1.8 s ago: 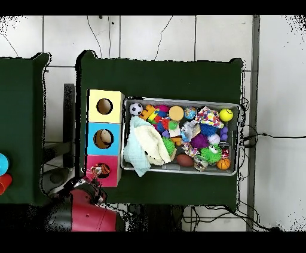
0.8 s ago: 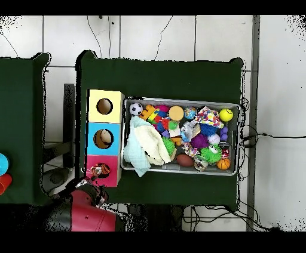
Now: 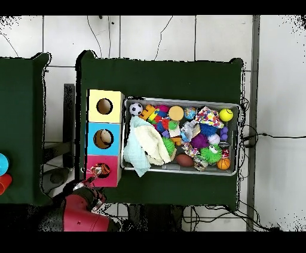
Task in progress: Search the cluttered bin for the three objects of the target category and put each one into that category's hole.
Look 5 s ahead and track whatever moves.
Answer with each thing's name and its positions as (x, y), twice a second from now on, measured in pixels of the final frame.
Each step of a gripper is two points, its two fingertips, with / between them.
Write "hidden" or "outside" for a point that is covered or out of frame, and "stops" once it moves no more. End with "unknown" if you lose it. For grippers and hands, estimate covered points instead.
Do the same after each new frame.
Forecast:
gripper: (98, 181)/(106, 188) (98, 177)/(106, 184) (104, 181)/(104, 181) (110, 170)/(110, 170) (109, 167)/(109, 167) (107, 169)/(107, 169) (110, 166)/(110, 166) (111, 165)/(111, 165) (111, 165)/(111, 165) (109, 167)/(109, 167) (107, 172)/(107, 172)

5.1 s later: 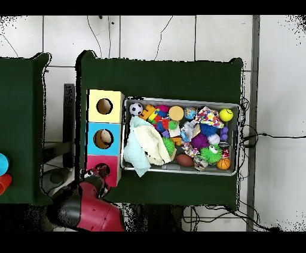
gripper: (107, 173)/(107, 173) (105, 176)/(105, 176) (105, 175)/(105, 175) (110, 167)/(110, 167) (111, 168)/(111, 168) (108, 175)/(108, 175) (106, 181)/(106, 181) (106, 180)/(106, 180) (105, 179)/(105, 179) (101, 172)/(101, 172) (101, 169)/(101, 169)

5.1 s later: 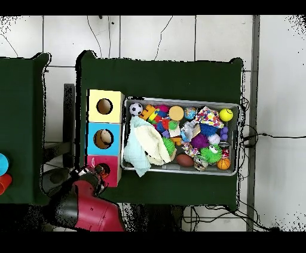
gripper: (103, 169)/(103, 169) (108, 174)/(108, 174) (107, 175)/(107, 175) (106, 178)/(106, 178) (119, 175)/(119, 175) (157, 164)/(157, 164) (183, 164)/(183, 164) (191, 154)/(192, 155) (195, 141)/(202, 147) (203, 132)/(211, 138) (209, 125)/(216, 130)

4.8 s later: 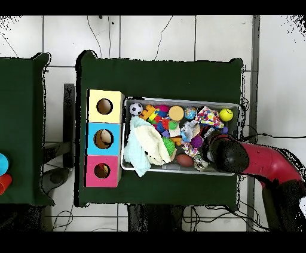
polka-dot cloth: (209, 117) (209, 117) (210, 117) (213, 118) (215, 122) (212, 126) (213, 120) (213, 116) stops
green spiky ball with eyes: (211, 154) (211, 154) (211, 154) (210, 154) (210, 154) (209, 155) (211, 153) (208, 148) (207, 146) stops
grey and blue plush toy: (188, 131) (188, 131) (188, 131) (188, 131) (188, 131) (188, 131) (187, 133) (175, 139) (182, 143) (181, 139) (180, 138)
gripper: (205, 129)/(213, 134) (210, 125)/(217, 130) (212, 124)/(219, 129) (216, 125)/(223, 130) (215, 129)/(222, 133) (210, 131)/(217, 136) (202, 136)/(210, 140) (178, 147)/(185, 152) (173, 160)/(178, 166) (174, 171)/(180, 178) (183, 166)/(188, 174)

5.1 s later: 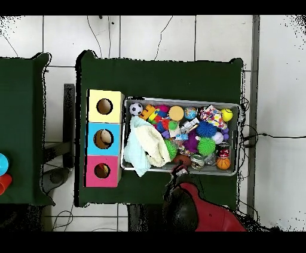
cream towel: (153, 146) (153, 146) (153, 146) (152, 145) (151, 145) (152, 145) (153, 145) (156, 146) (165, 149) (172, 152) (179, 154)
green spiky ball: (168, 149) (168, 148) (166, 147) (168, 148) (168, 149) (169, 150) (172, 149) (177, 150) (187, 152) (194, 152) (202, 151)
grey and blue plush toy: (180, 138) (180, 138) (180, 138) (180, 138) (180, 138) (180, 137) (180, 135) (181, 133) stops
gripper: (185, 162)/(190, 170) (183, 147)/(189, 155) (179, 136)/(184, 143) (171, 141)/(176, 148) (162, 154)/(168, 160) (164, 155)/(170, 162) (170, 154)/(171, 155) (175, 155)/(175, 155) (190, 156)/(190, 156) (195, 157)/(195, 157) (200, 156)/(200, 156)

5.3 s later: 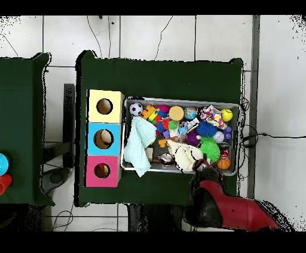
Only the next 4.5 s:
cream towel: (186, 156) (195, 153) (201, 149) (203, 147) (191, 144) (175, 139) (170, 139) stops
green spiky ball: (210, 151) (223, 146) (233, 140) (233, 138) (207, 134) (175, 130) (172, 133) (174, 138) (173, 140) (173, 141)
gripper: (208, 156)/(208, 157) (223, 155)/(223, 155) (231, 145)/(231, 145) (234, 144)/(234, 144) (205, 140)/(206, 140) (168, 133)/(168, 133) (169, 138)/(172, 140) (179, 145)/(187, 151) (177, 150)/(184, 156) (165, 144)/(171, 151)

